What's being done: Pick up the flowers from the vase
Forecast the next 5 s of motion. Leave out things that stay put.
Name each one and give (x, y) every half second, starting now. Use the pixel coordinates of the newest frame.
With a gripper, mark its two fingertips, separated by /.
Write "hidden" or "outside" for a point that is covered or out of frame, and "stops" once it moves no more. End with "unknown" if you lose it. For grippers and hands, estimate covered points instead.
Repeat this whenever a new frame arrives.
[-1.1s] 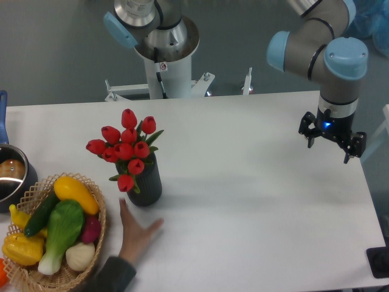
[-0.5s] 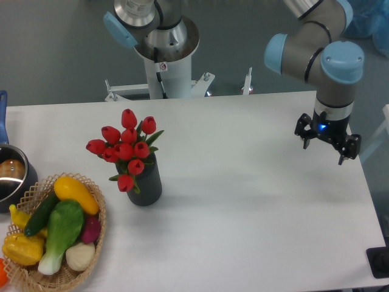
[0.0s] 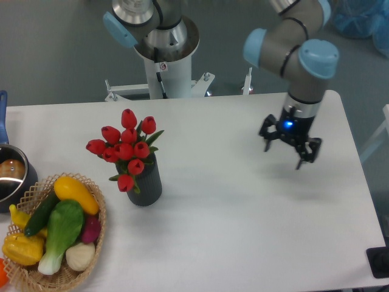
red tulip bouquet: (128, 150) (128, 150) (128, 150) (128, 150) (127, 151) (126, 152) (130, 145) (140, 130) (150, 115) (184, 111) (238, 126)
dark ribbed vase: (141, 177) (141, 177) (141, 177) (141, 177) (141, 177) (142, 179) (144, 185) (144, 188) (145, 190) (139, 189) (140, 190)
gripper: (300, 164)/(270, 148) (233, 166)/(207, 146) (195, 165)/(170, 140) (168, 156)/(145, 128) (147, 160)/(128, 133) (138, 151)/(138, 151) (138, 145)/(138, 145) (146, 128)/(146, 128) (161, 113)/(161, 113) (197, 102)/(197, 102) (251, 107)/(251, 107)

